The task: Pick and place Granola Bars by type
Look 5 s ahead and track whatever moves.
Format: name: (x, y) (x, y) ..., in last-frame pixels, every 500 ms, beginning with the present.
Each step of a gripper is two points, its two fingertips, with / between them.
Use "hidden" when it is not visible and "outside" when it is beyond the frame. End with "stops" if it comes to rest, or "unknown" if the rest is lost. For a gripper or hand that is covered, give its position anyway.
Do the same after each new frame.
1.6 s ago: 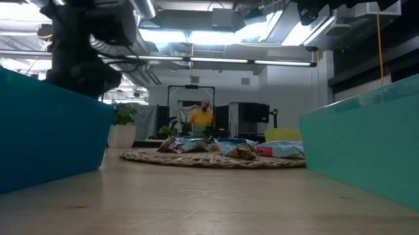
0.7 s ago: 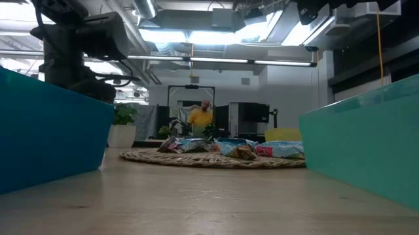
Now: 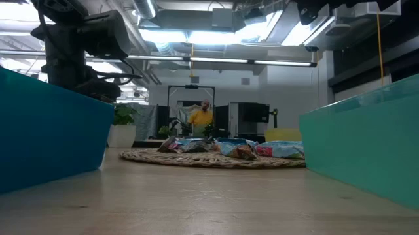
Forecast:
robot's left gripper: (72, 151)/(82, 149) (75, 150)/(78, 150) (89, 139)/(91, 138) (100, 121)/(102, 120) (137, 35)/(137, 32) outside outside outside outside outside outside
robot's right gripper: outside outside outside outside outside outside outside outside outside outside (301, 0)/(294, 10)

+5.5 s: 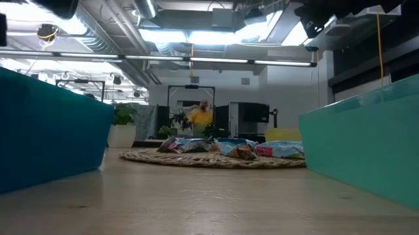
robot's left gripper: outside outside outside outside (61, 66)/(67, 51) (153, 57)/(161, 53) (151, 22)/(156, 21) (152, 28)/(157, 28) stops
robot's right gripper: (302, 3)/(295, 13) (303, 4)/(295, 13) (306, 9)/(298, 18) (306, 9)/(298, 18) (305, 9)/(298, 18) outside/(282, 8) (300, 24)/(291, 48) (299, 91)/(295, 110) (288, 136)/(291, 147) (286, 153)/(292, 159) (278, 146)/(280, 148)

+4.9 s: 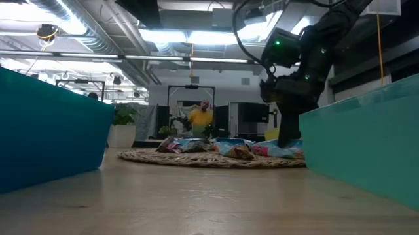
light blue and pink granola bar: (279, 149) (278, 147) (278, 144) (272, 97) (277, 50) (270, 15) (268, 11) (278, 5) (297, 1) (321, 8) (346, 21)
robot's left gripper: (152, 28)/(157, 28) (152, 28)/(157, 28) (152, 28)/(158, 27) (138, 3)/(142, 2) (87, 12)/(91, 9) (96, 18)/(93, 9) (107, 45)/(104, 36) (109, 68)/(107, 63) (110, 77)/(107, 76) (109, 61)/(107, 60) (110, 60)/(109, 59)
robot's right gripper: (279, 147)/(282, 150) (278, 145)/(278, 145) (278, 142)/(278, 142) (269, 92)/(269, 93) (274, 46)/(274, 46) (268, 6)/(268, 7) (266, 7)/(266, 8) outside outside outside outside

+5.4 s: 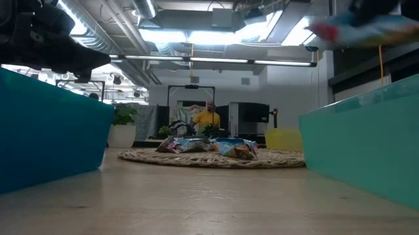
robot's right gripper: (357, 30)/(356, 31) (396, 109)/(396, 109) outside outside (393, 84)/(383, 91) (399, 21)/(388, 30) outside outside outside outside outside

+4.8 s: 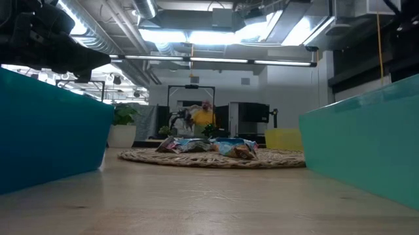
dark wrapped granola bar: hidden hidden hidden hidden hidden hidden hidden hidden (363, 104) (356, 47) (352, 12)
robot's right gripper: outside outside outside outside outside outside outside outside (412, 105)/(412, 105) (401, 49)/(401, 49) outside

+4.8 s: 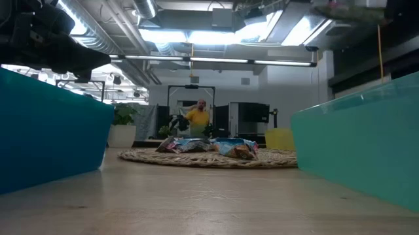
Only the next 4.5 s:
robot's right gripper: (393, 18)/(393, 18) outside outside outside outside outside outside outside outside outside

